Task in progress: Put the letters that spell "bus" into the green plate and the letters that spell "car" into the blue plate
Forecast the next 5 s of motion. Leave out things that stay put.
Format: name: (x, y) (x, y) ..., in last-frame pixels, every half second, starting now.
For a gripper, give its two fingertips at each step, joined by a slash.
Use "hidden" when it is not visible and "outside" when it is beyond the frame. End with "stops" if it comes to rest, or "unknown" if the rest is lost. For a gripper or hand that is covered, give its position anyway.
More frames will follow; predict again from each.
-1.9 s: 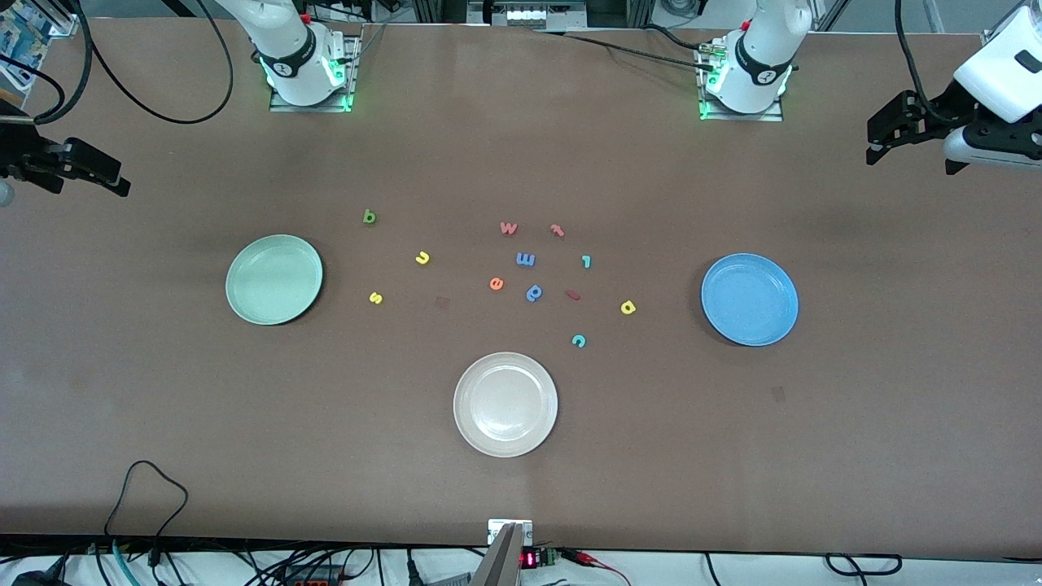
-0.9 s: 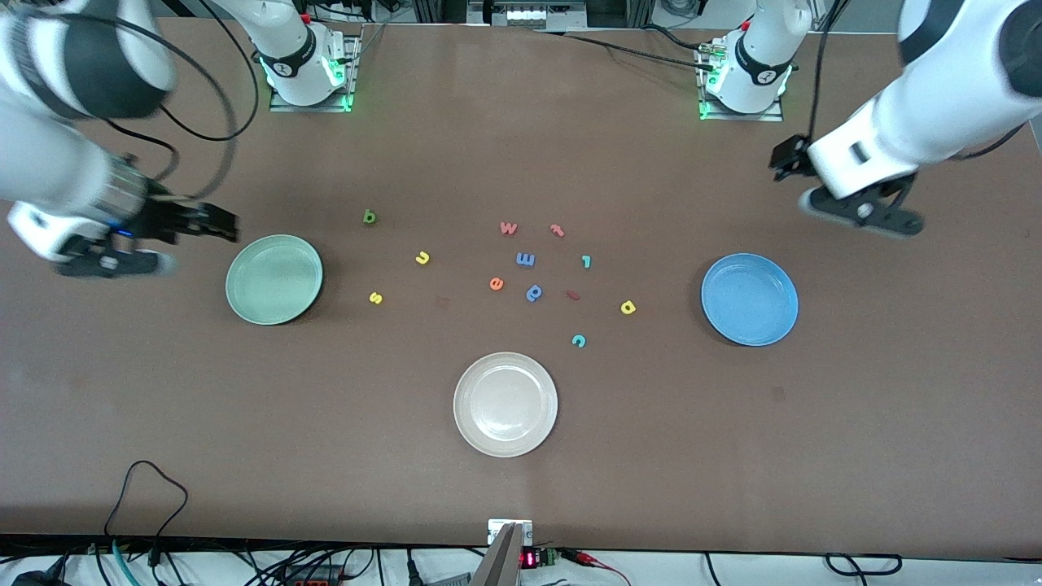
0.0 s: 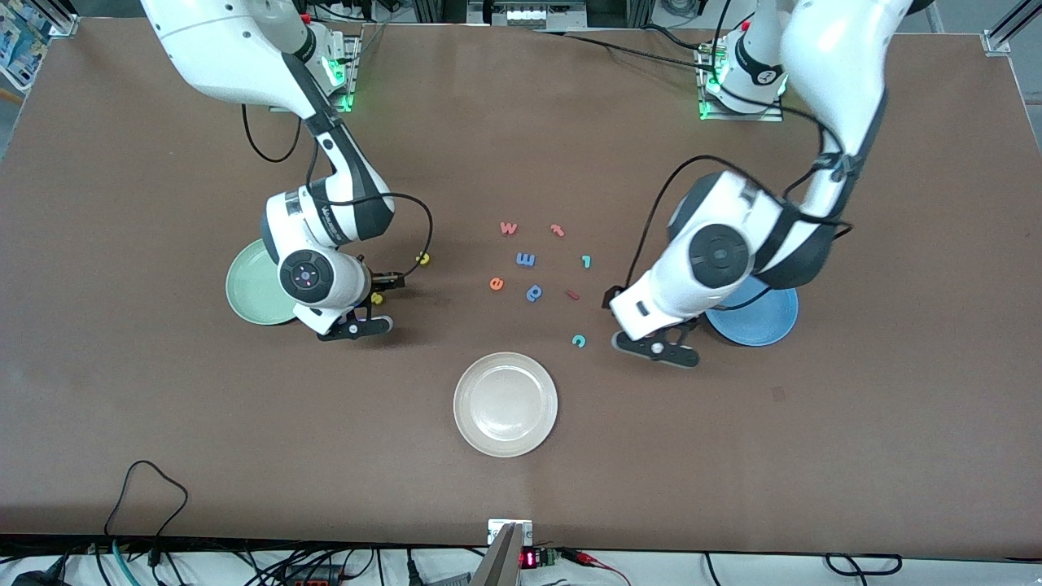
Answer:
yellow letter s: (376, 298) hidden hidden hidden hidden hidden hidden (283, 283) hidden (283, 283) (283, 283)
robot's left gripper: (616, 312)/(663, 324) (576, 343)/(612, 353) (566, 346)/(596, 355) (556, 339)/(585, 349) (557, 345)/(586, 354) (555, 337)/(582, 346) (559, 338)/(574, 343) (567, 334)/(579, 338) (637, 310)/(651, 314) (706, 302)/(719, 308) (716, 303)/(728, 309)
robot's right gripper: (347, 290)/(390, 284) (362, 296)/(398, 291) (366, 297)/(394, 293) (367, 297)/(393, 294) (373, 297)/(385, 295) (337, 300)/(350, 299) (262, 285)/(274, 284) (267, 279)/(290, 278) (264, 274)/(308, 267) (317, 257)/(359, 249) (342, 237)/(381, 232)

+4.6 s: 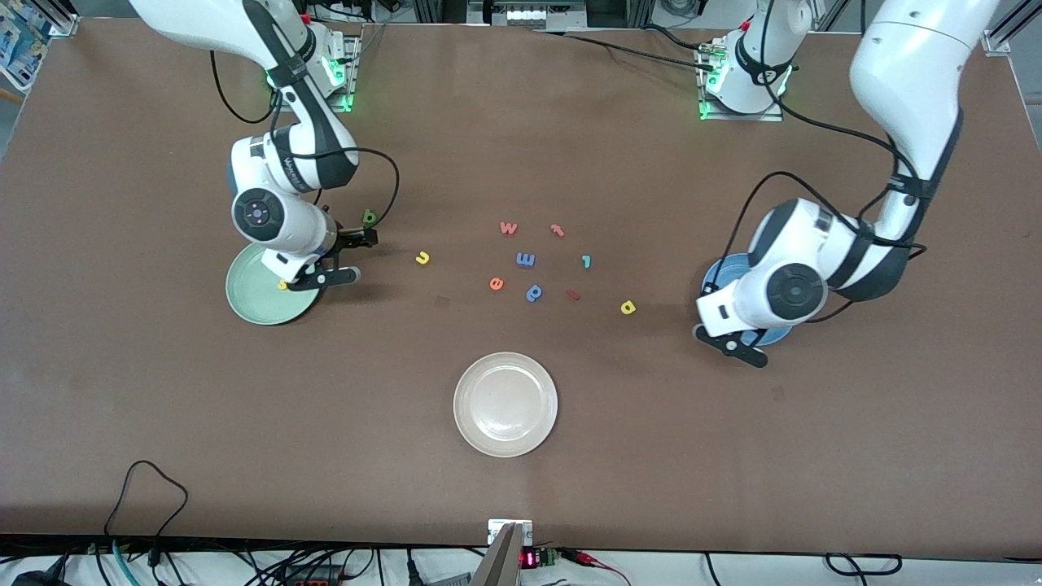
green letter b: (370, 216) hidden hidden hidden hidden hidden hidden hidden hidden hidden (275, 272)
robot's left gripper: (719, 305)/(731, 310) (714, 301)/(728, 308) (700, 285)/(739, 302) (632, 280)/(668, 297) (623, 296)/(655, 313) (618, 302)/(650, 321) (612, 299)/(644, 318) (614, 298)/(644, 316) (613, 299)/(642, 317) (621, 311)/(632, 317) (643, 321)/(654, 326)
robot's right gripper: (325, 251)/(366, 244) (344, 233)/(381, 229) (350, 229)/(379, 226) (352, 223)/(381, 220) (355, 222)/(378, 219) (362, 221)/(378, 219) (366, 221)/(377, 220) (320, 263)/(332, 263) (267, 277)/(279, 276) (265, 286)/(302, 281) (376, 260)/(415, 252)

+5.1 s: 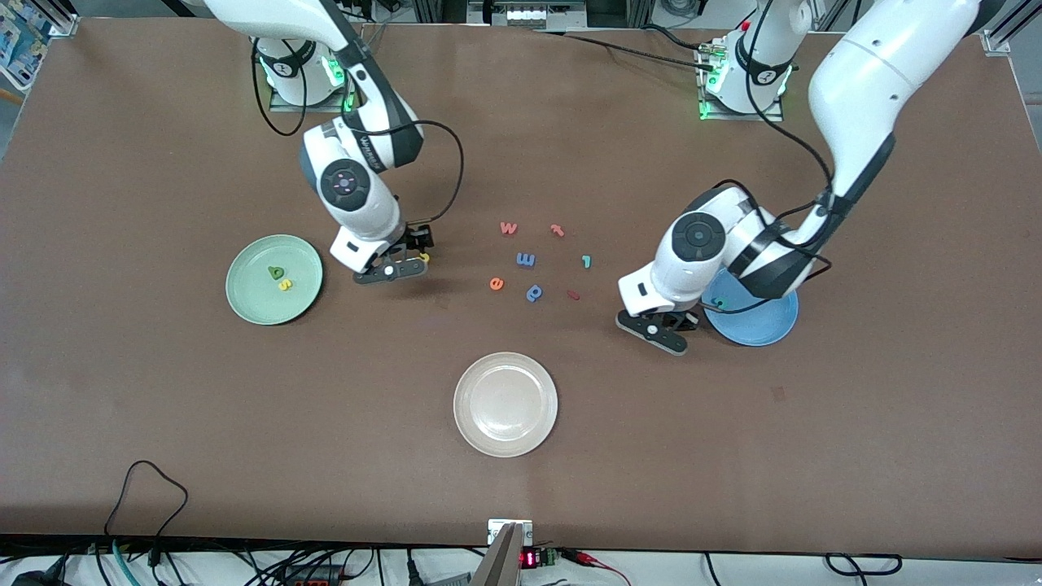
yellow letter u: (422, 257) hidden hidden hidden hidden hidden (298, 273) stops
robot's left gripper: (650, 322)/(660, 327) (734, 319)/(745, 323) (733, 303)/(756, 313) (656, 278)/(702, 285) (586, 262)/(616, 264) (579, 259)/(606, 262) (580, 261)/(600, 262) (584, 262)/(592, 263) (588, 267)/(595, 267) (651, 288)/(659, 288) (752, 309)/(761, 309)
robot's right gripper: (386, 257)/(420, 250) (407, 257)/(433, 253) (408, 264)/(434, 260) (413, 265)/(431, 262) (413, 266)/(426, 264) (317, 282)/(332, 280) (282, 275)/(298, 272) (244, 291)/(290, 282) (198, 278)/(252, 275) (90, 266)/(153, 271) (45, 244)/(108, 248)

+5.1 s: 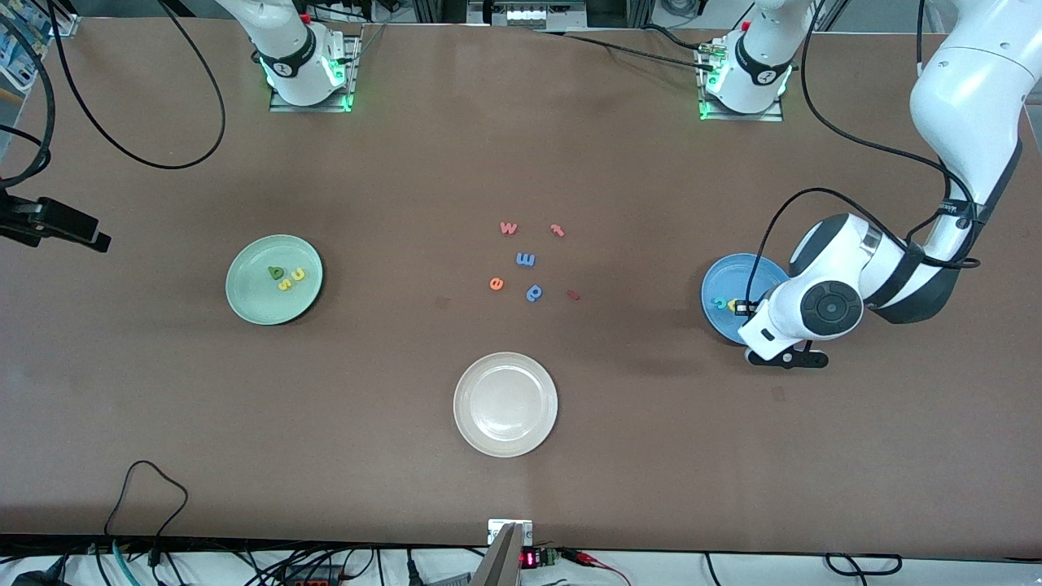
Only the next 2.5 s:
robot's left gripper: (755, 309)/(767, 309) (732, 304)/(778, 306) (759, 295)/(815, 295) (782, 272)/(839, 270) (878, 225)/(946, 224) (872, 196)/(942, 197)
robot's right gripper: (44, 242)/(107, 246) (45, 235)/(108, 240) (56, 219)/(118, 223) (51, 197)/(114, 200) stops

